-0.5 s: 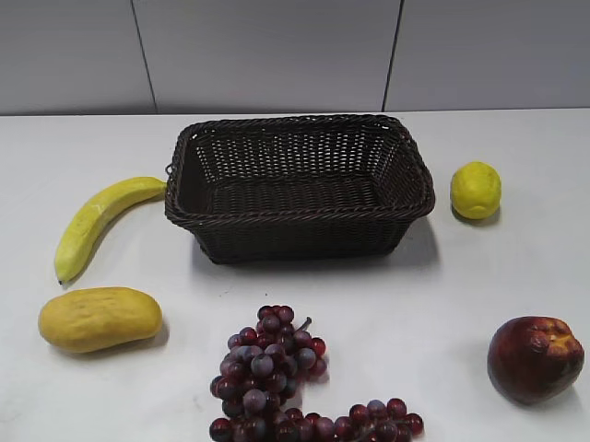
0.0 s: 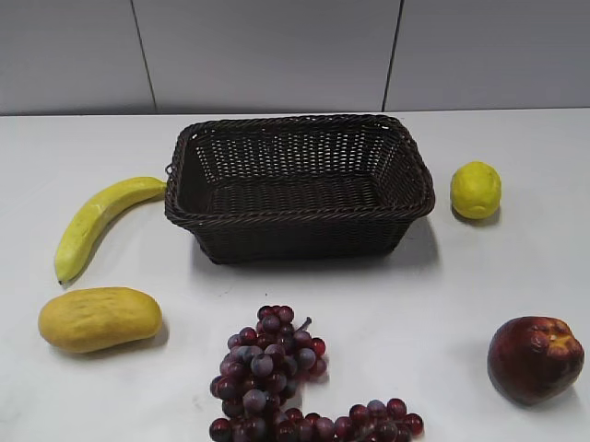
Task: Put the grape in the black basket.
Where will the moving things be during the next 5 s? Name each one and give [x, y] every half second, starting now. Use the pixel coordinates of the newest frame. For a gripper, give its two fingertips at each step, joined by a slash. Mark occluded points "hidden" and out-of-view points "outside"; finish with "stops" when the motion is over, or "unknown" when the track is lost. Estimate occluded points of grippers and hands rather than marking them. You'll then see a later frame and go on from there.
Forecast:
bunch of purple grapes: [293, 389] [293, 389] [293, 389] [293, 389] [293, 389] [293, 389] [293, 389] [294, 389] [300, 389] [290, 337] [288, 237]
robot's left gripper: outside outside outside outside [77, 270]/[126, 295] [163, 357]/[219, 395] [213, 364]/[280, 397] [227, 401]/[293, 431] [254, 413]/[282, 425] [251, 356]/[270, 365] [251, 170]/[267, 179]

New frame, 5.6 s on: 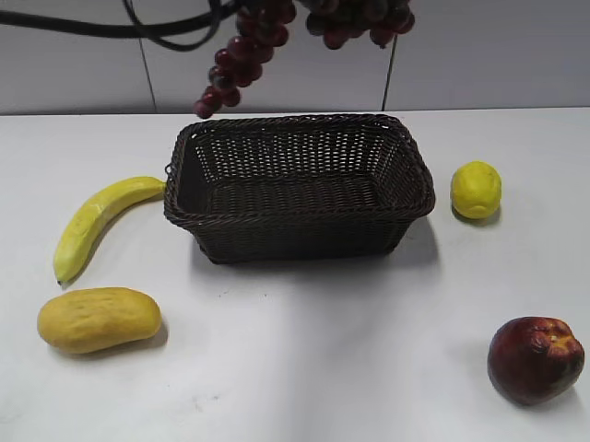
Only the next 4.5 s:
bunch of purple grapes: [297, 29] [310, 92] [307, 125] [305, 159] [304, 177] stops
robot's left gripper: outside [285, 42]/[293, 55] [289, 114]/[295, 126] [275, 124]/[300, 166] [225, 100]/[267, 136] [57, 142]/[110, 163] outside/[17, 190] outside outside outside

